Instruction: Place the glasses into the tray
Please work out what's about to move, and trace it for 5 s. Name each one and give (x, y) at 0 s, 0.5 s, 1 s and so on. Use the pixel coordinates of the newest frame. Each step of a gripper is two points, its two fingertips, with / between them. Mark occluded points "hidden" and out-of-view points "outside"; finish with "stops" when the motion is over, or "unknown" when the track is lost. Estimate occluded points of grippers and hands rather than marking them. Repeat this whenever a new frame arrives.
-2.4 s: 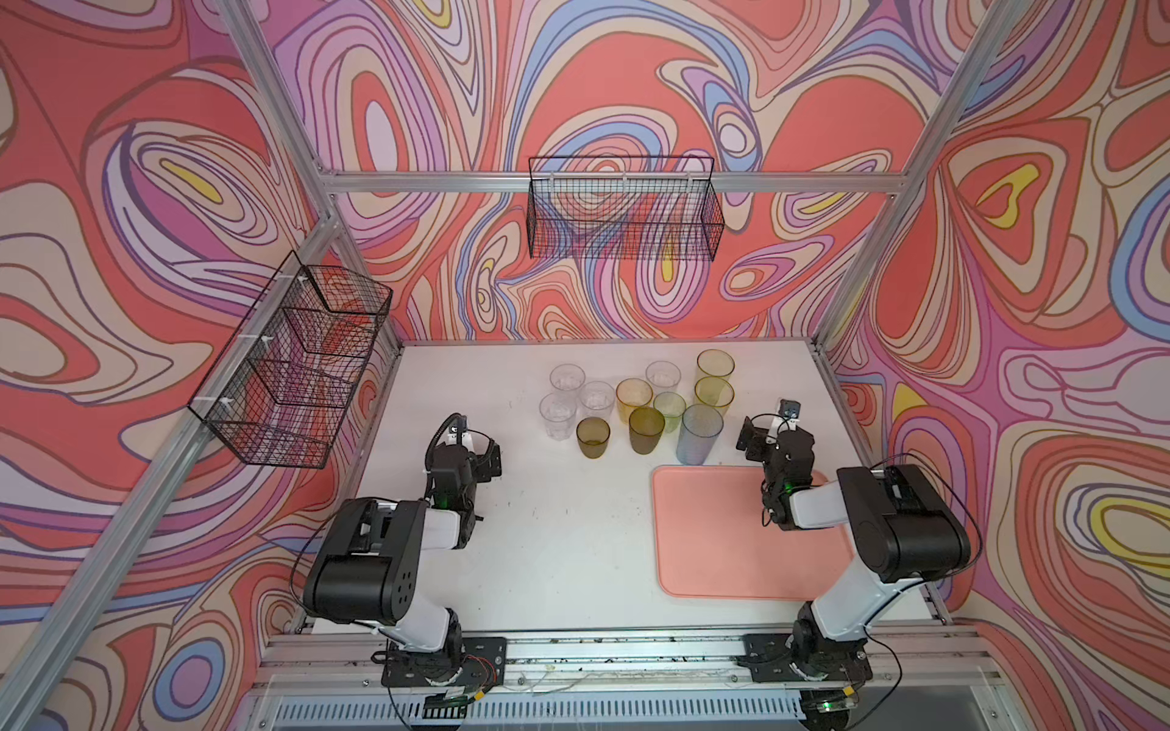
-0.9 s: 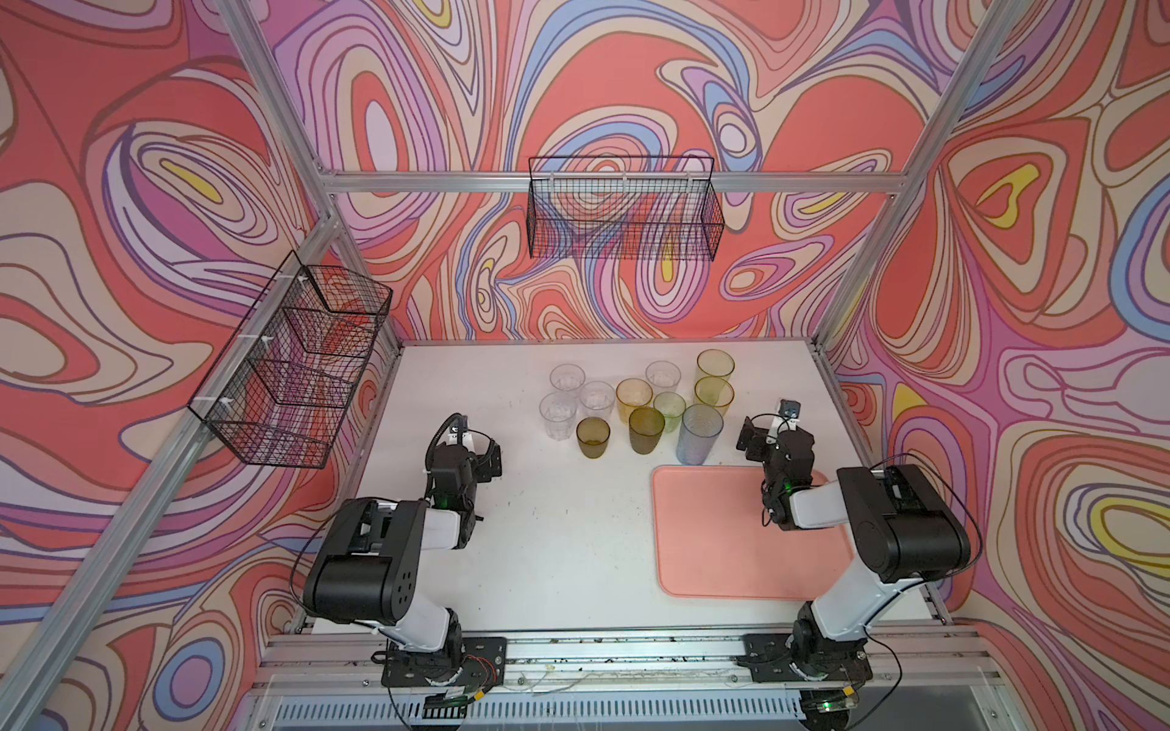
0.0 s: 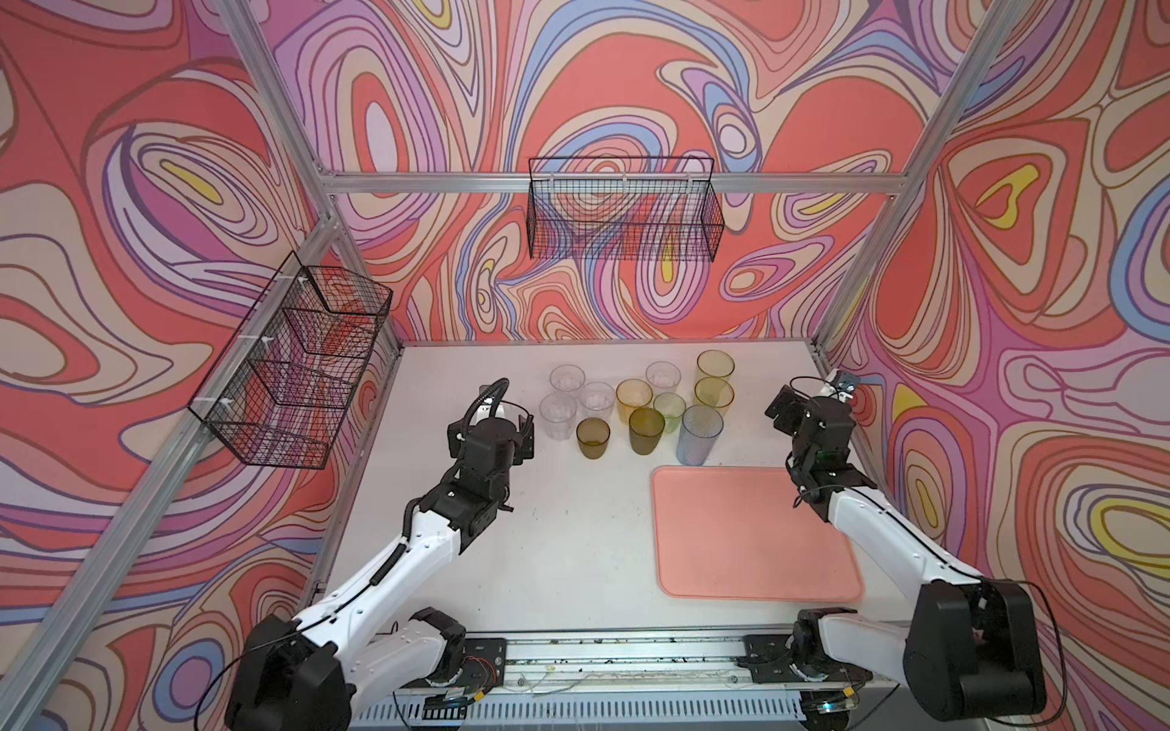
pink tray: (751, 530) (751, 530) (751, 530) (752, 530) (754, 530) (750, 532) (715, 543) (667, 544) (640, 531) stops
robot's left gripper: (468, 418)/(520, 417) (524, 476)/(575, 482) (600, 514)/(646, 526) (640, 523)/(671, 530) (657, 530)/(671, 532) (653, 538)/(660, 538) (622, 548)/(625, 548) (566, 545)/(570, 544) (538, 540)/(542, 539) (529, 533)/(541, 533) (514, 477)/(554, 474)
robot's right gripper: (783, 387)/(825, 408) (746, 425)/(782, 443) (726, 454)/(754, 472) (727, 472)/(755, 494) (732, 478)/(761, 501) (734, 481)/(765, 505) (736, 482)/(768, 507) (736, 482)/(768, 507) (736, 482)/(767, 506) (735, 482)/(767, 507) (729, 471)/(759, 495)

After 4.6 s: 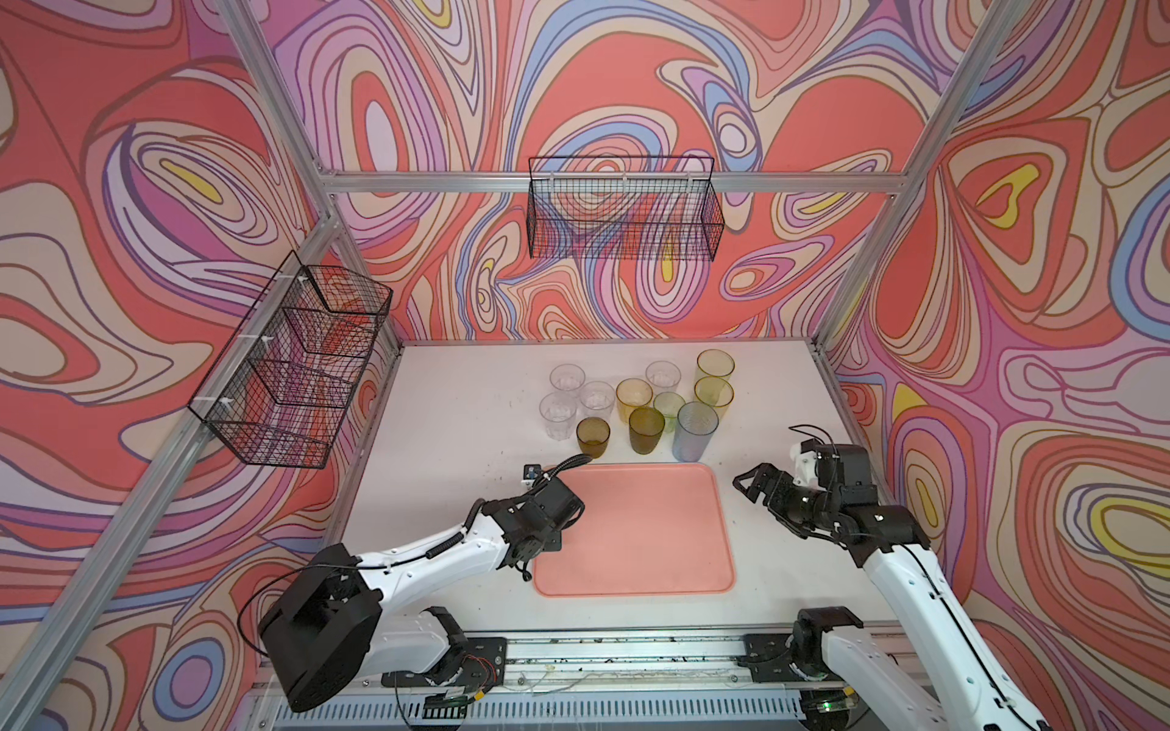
clear glass: (558, 415) (558, 415) (558, 415) (558, 415) (558, 415) (558, 415) (556, 413) (554, 412) (547, 421) (539, 444) (537, 477)
robot's left gripper: (529, 527)/(544, 527) (506, 468)/(547, 463) (512, 430)/(545, 422) (526, 414)/(549, 408) (531, 406)/(546, 403) (534, 407)/(545, 405) (538, 408)/(540, 408) (537, 409)/(539, 409) (527, 415)/(529, 415) (519, 437)/(521, 437) (510, 476)/(513, 476)
robot's right gripper: (735, 481)/(767, 506) (729, 468)/(758, 491) (729, 461)/(757, 479) (728, 465)/(754, 479) (727, 469)/(752, 484) (727, 470)/(753, 485) (728, 470)/(755, 486) (729, 470)/(755, 487) (729, 473)/(755, 492) (727, 479)/(753, 497) (727, 482)/(750, 502)

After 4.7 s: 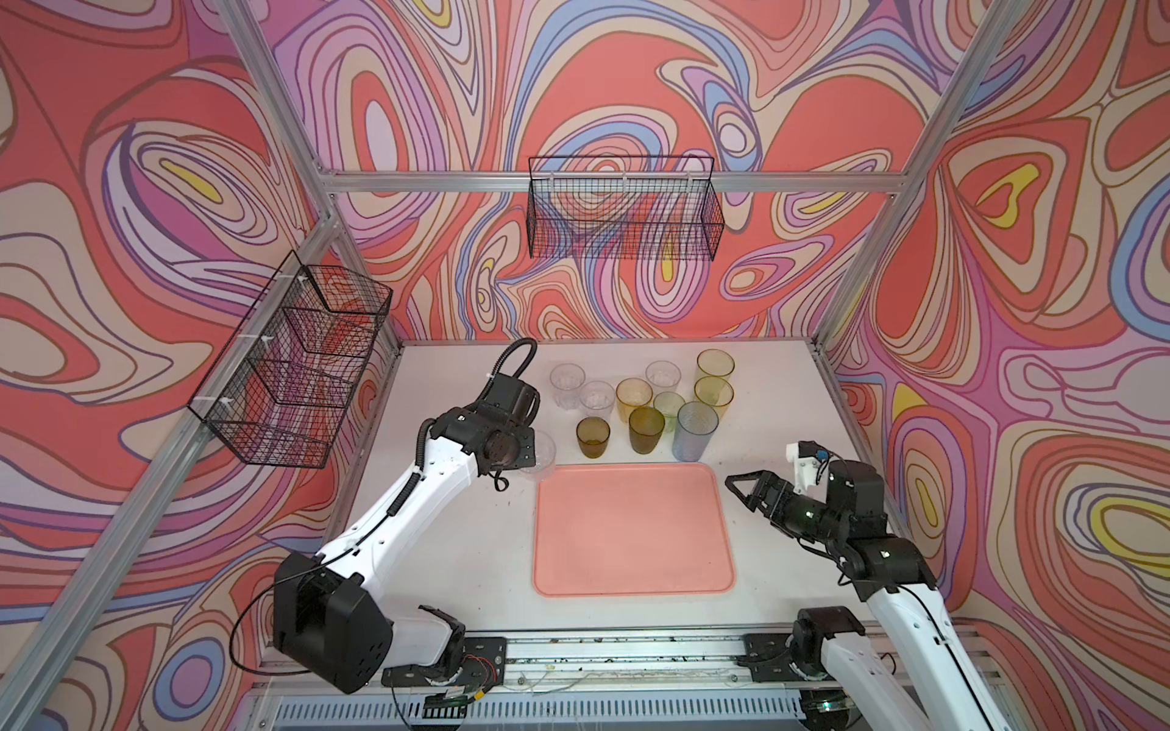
clear glass: (536, 453) (538, 493) (545, 528) (557, 548) stops
robot's left gripper: (513, 453)/(515, 453) (508, 493)/(510, 493) (522, 531)/(525, 531) (534, 545)/(536, 545) (529, 546)/(555, 549) (529, 518)/(579, 523) (525, 490)/(572, 482) (521, 449)/(562, 433) (527, 408)/(558, 391) (536, 385)/(556, 375) (539, 379)/(554, 372)
robot's right gripper: (727, 480)/(752, 499) (727, 484)/(749, 503) (722, 489)/(743, 509) (720, 488)/(741, 509) (720, 488)/(741, 509) (719, 484)/(739, 505) (726, 446)/(745, 466) (732, 437)/(751, 457) (726, 432)/(744, 453) stops

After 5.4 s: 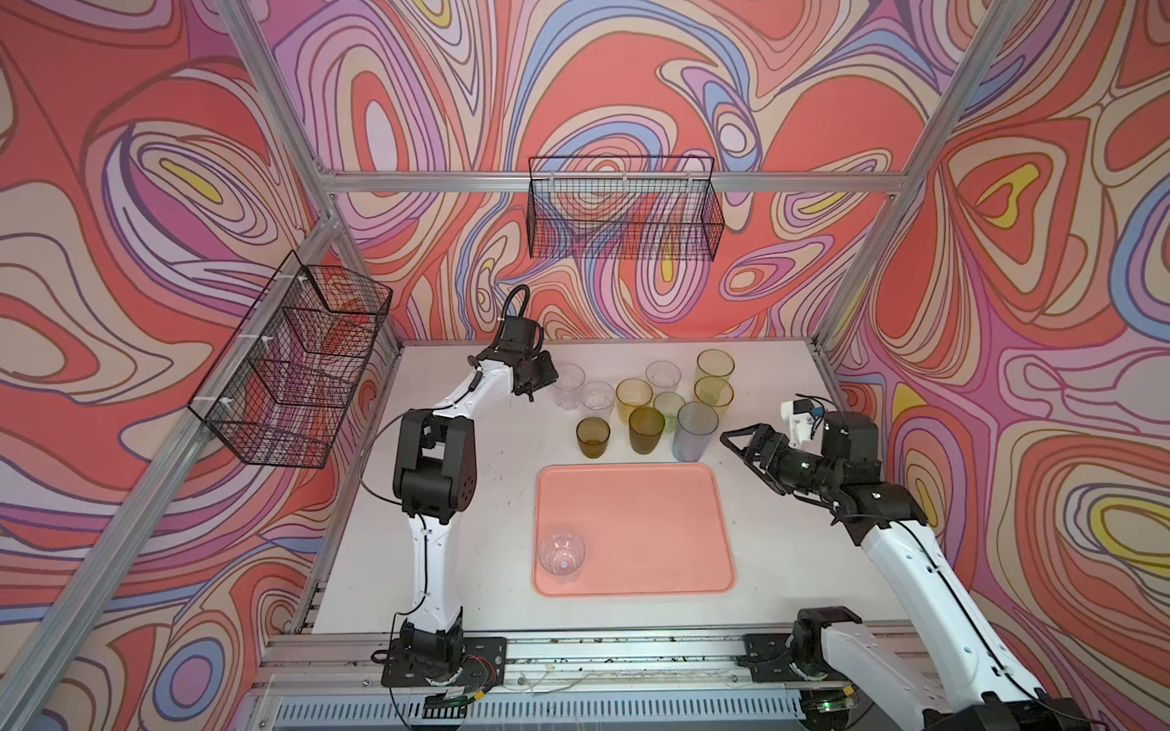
clear glass: (567, 386) (563, 386) (556, 382) (552, 391) (555, 408) (556, 432) (552, 458) (550, 481) (550, 494) (553, 501) (556, 508)
robot's left gripper: (543, 378)/(555, 373) (545, 377)/(551, 374) (546, 383)/(548, 383) (539, 396)/(541, 395) (538, 409)/(541, 408) (540, 435)/(543, 435) (529, 458)/(533, 458) (528, 482)/(532, 482) (527, 491)/(530, 491) (531, 503)/(534, 503) (535, 508)/(538, 508)
robot's right gripper: (722, 436)/(743, 459) (720, 438)/(743, 461) (721, 439)/(743, 462) (721, 440)/(743, 463) (722, 439)/(742, 463) (717, 441)/(736, 464) (685, 456)/(710, 473) (658, 470)/(688, 480) (648, 475)/(680, 482) stops

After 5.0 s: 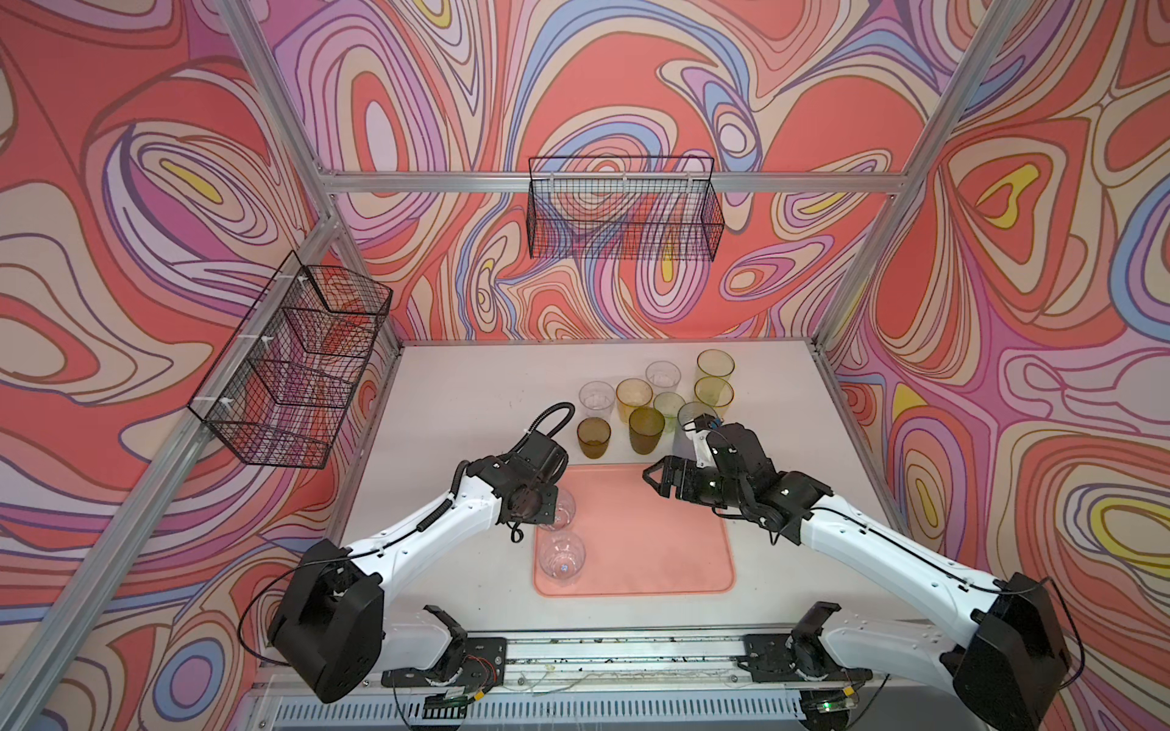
robot's left gripper: (535, 508)/(538, 508) (530, 502)/(548, 504) (516, 481)/(564, 487) (516, 475)/(566, 482) (511, 486)/(559, 499) (504, 488)/(553, 500) stops
robot's right gripper: (644, 474)/(676, 482) (644, 475)/(677, 483) (646, 477)/(680, 485) (648, 470)/(682, 478) (619, 456)/(652, 464) (604, 451)/(623, 456) (600, 442)/(614, 447) (601, 433)/(610, 436) stops

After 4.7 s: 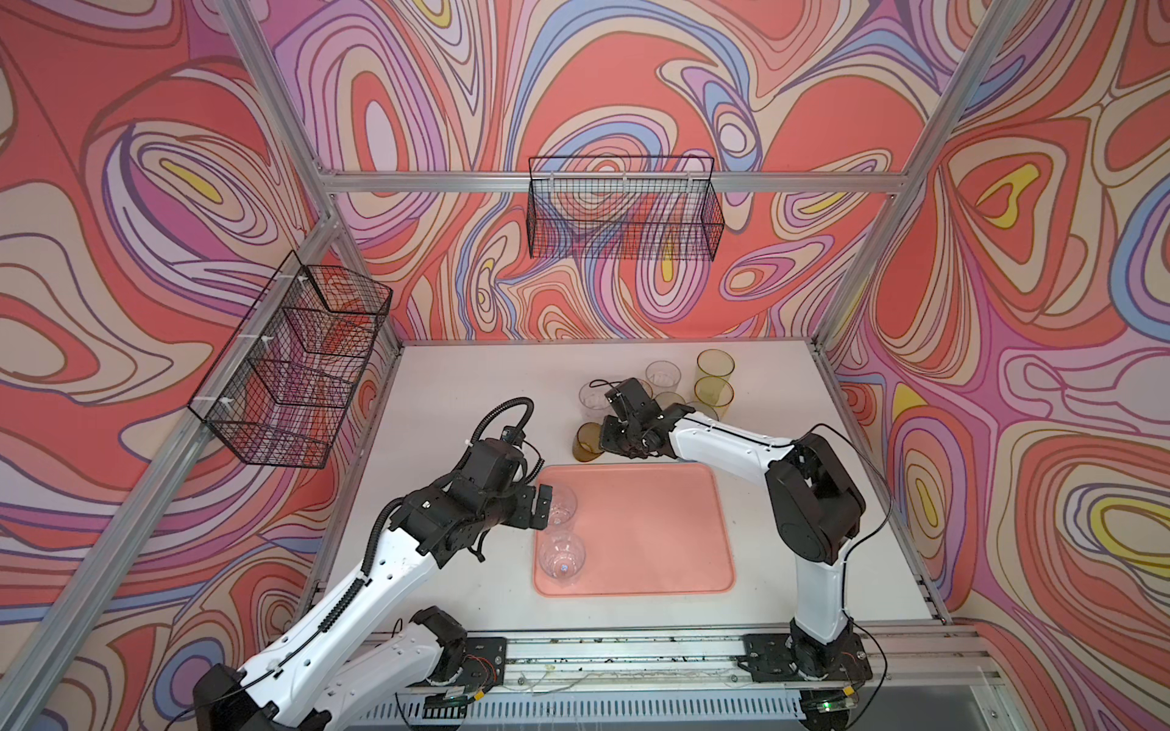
short amber glass: (589, 442) (585, 442) (587, 437) (606, 449) (627, 477) (625, 504) (623, 530) (618, 548) (610, 553) stops
robot's right gripper: (606, 442)/(606, 442) (603, 441)/(603, 441) (604, 436)/(604, 436) (626, 446)/(626, 446) (646, 473)/(646, 473) (654, 501)/(654, 501) (647, 528)/(647, 528) (638, 542)/(638, 542) (631, 546)/(631, 546) (623, 549)/(623, 549) (612, 550)/(628, 548)

